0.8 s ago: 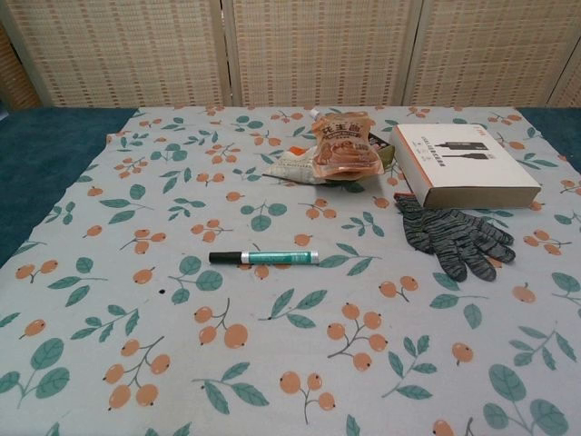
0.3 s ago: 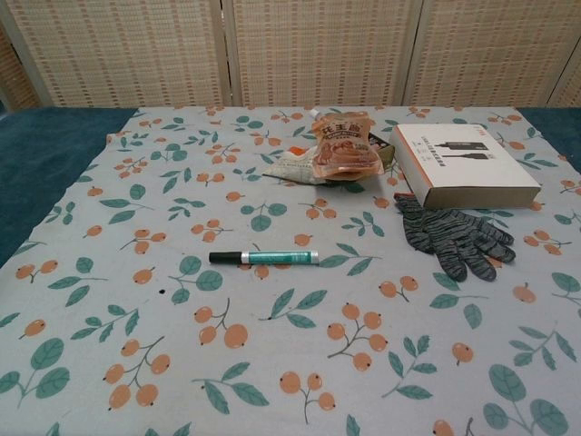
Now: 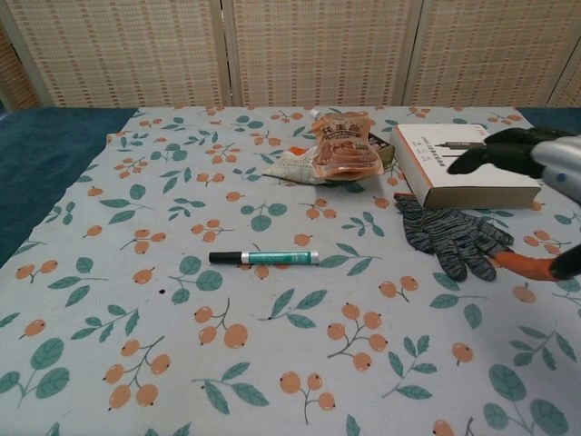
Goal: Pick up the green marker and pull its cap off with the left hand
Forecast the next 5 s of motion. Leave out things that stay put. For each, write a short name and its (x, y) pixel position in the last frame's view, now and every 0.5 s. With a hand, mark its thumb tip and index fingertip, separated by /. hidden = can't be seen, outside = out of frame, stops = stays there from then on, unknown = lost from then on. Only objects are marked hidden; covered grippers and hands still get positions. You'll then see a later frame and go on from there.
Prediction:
green marker: (275, 258) (275, 258) (276, 259) (278, 262) (276, 266) (271, 264) (279, 239) (300, 221) (283, 218) (269, 221) (268, 222)
black marker cap: (225, 258) (225, 258) (226, 258) (228, 262) (228, 274) (222, 272) (226, 244) (247, 222) (230, 217) (216, 218) (215, 214)
left robot hand: outside outside outside outside outside outside outside (137, 243)/(154, 213) (186, 235)/(198, 210) (206, 228)/(212, 211) (211, 221)/(213, 208)
right robot hand: (495, 257)/(449, 171) (353, 259)/(329, 214) (289, 266)/(276, 243) (284, 271)/(277, 255) (283, 272)/(277, 259) (278, 270)/(272, 257) (286, 247)/(280, 232) (306, 229)/(300, 214) (289, 227)/(285, 211) (275, 229)/(271, 214) (273, 231)/(268, 215)

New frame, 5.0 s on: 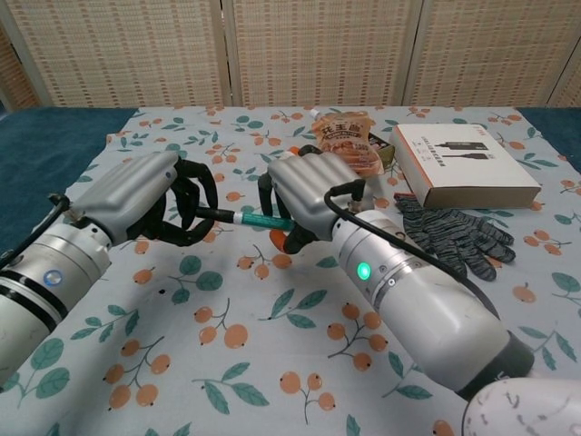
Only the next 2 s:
green marker: (268, 222) (267, 218) (268, 216) (283, 225) (301, 238)
black marker cap: (215, 214) (214, 213) (212, 210) (201, 208) (186, 207)
left robot hand: (211, 221)/(213, 208) (210, 219)/(212, 206) (208, 217)/(210, 203) (196, 214)/(199, 201) (182, 213)/(184, 201)
right robot hand: (273, 231)/(268, 215) (272, 227)/(267, 212) (275, 226)/(271, 210) (293, 235)/(288, 219) (311, 248)/(307, 232)

